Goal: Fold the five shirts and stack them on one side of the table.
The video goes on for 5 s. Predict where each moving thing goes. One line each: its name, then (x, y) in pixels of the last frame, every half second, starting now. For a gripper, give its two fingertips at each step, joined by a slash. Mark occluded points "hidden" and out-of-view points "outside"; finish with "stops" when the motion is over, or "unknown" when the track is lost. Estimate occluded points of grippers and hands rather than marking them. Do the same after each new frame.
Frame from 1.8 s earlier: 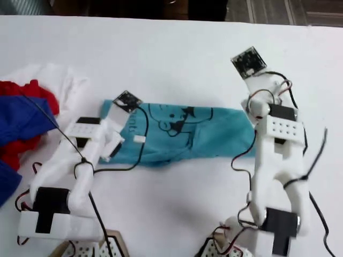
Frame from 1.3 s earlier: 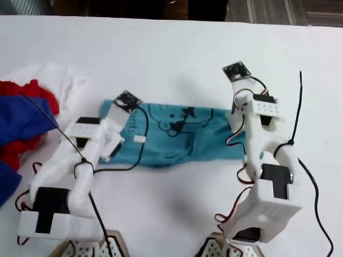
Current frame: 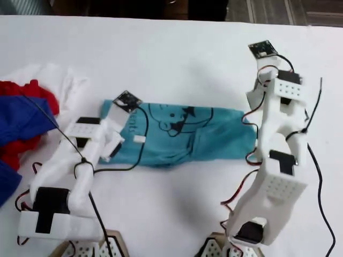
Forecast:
teal printed shirt: (180, 134) (180, 134) (180, 134) (180, 134) (179, 134) (172, 134) (161, 133) (173, 133) (190, 132) (192, 133) (195, 133)
left gripper: (107, 142)/(111, 144) (104, 134)/(108, 136) (99, 124)/(111, 129) (97, 126)/(113, 133) (100, 128)/(113, 134) (97, 128)/(103, 132) (92, 123)/(97, 125) (135, 113)/(140, 114) (173, 115)/(177, 118) (192, 115)/(196, 118) (208, 115)/(213, 119)
right gripper: (256, 111)/(269, 111) (259, 122)/(273, 122) (269, 159)/(280, 160) (275, 176)/(283, 178) (275, 177)/(282, 178) (275, 177)/(282, 178) (275, 177)/(282, 178) (278, 177)/(285, 179) (291, 180)/(297, 184) stops

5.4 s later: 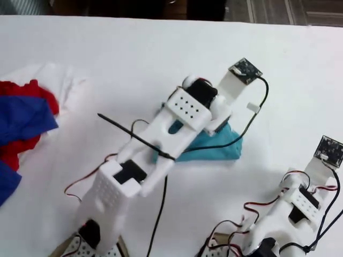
left gripper: (212, 115)/(220, 123) (195, 100)/(204, 108) (124, 78)/(134, 81) (73, 112)/(82, 113) (71, 150)/(77, 150) (74, 151)/(79, 151) stops
right gripper: (291, 180)/(297, 184) (291, 180)/(297, 184) (291, 180)/(297, 184) (289, 180)/(295, 183) (280, 171)/(288, 174) (244, 137)/(256, 135) (194, 120)/(210, 112) (178, 122)/(196, 113) (190, 131)/(209, 122) (190, 134)/(208, 124) (171, 126)/(187, 115)

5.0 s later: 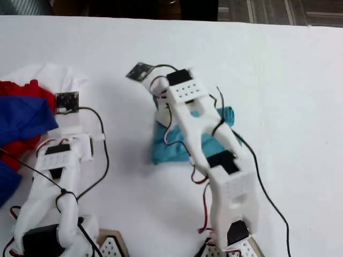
teal printed shirt: (195, 134) (195, 134) (195, 134) (195, 133) (196, 134) (198, 135) (200, 138) (202, 141) stops
right gripper: (171, 126)/(187, 115) (177, 127)/(195, 116) (184, 126)/(203, 117) (181, 127)/(200, 118) (189, 135)/(206, 126) (198, 147)/(213, 138) (197, 154)/(211, 146) (196, 162)/(210, 154) (206, 137)/(220, 128) (231, 120)/(250, 114) (234, 121)/(253, 117)

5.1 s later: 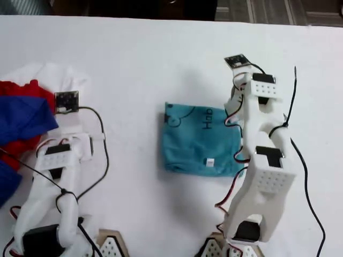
teal printed shirt: (203, 141) (203, 141) (203, 139) (201, 134) (200, 130) (200, 131) (200, 133) stops
right gripper: (235, 121)/(254, 117) (231, 116)/(249, 112) (231, 119)/(239, 116) (229, 107)/(234, 105) (225, 104)/(231, 101) (224, 108)/(233, 104) (222, 115)/(238, 109) (223, 120)/(241, 115) (224, 125)/(243, 121) (226, 130)/(245, 126) (227, 136)/(246, 133)

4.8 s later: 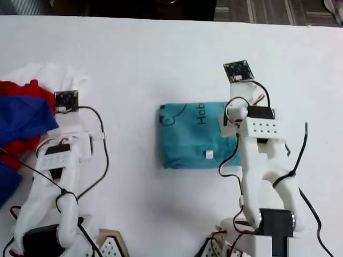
teal printed shirt: (201, 135) (201, 135) (201, 135) (208, 132) (226, 125) (242, 123) (244, 124) (244, 124) (244, 124) (244, 125) (242, 126)
right gripper: (228, 132)/(247, 129) (225, 143)/(243, 139) (226, 141)/(240, 139) (235, 135)/(244, 134) (260, 121)/(265, 121) (277, 114)/(284, 114) (276, 109)/(288, 110) (244, 120)/(261, 117) (220, 135)/(237, 129) (218, 142)/(231, 137) (217, 145)/(223, 141)

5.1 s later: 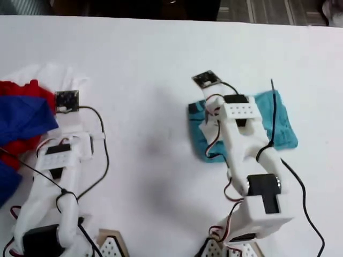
teal printed shirt: (241, 126) (233, 129) (229, 131) (227, 131) (228, 130) (228, 130) (228, 130) (223, 133) (215, 136) stops
right gripper: (216, 145)/(222, 142) (200, 148)/(206, 144) (192, 152)/(198, 148) (190, 153)/(196, 149) (195, 148)/(200, 144) (199, 142)/(208, 137) (203, 137)/(219, 130) (189, 152)/(199, 144) (181, 155)/(191, 148) (185, 146)/(201, 137) (235, 124)/(254, 120)

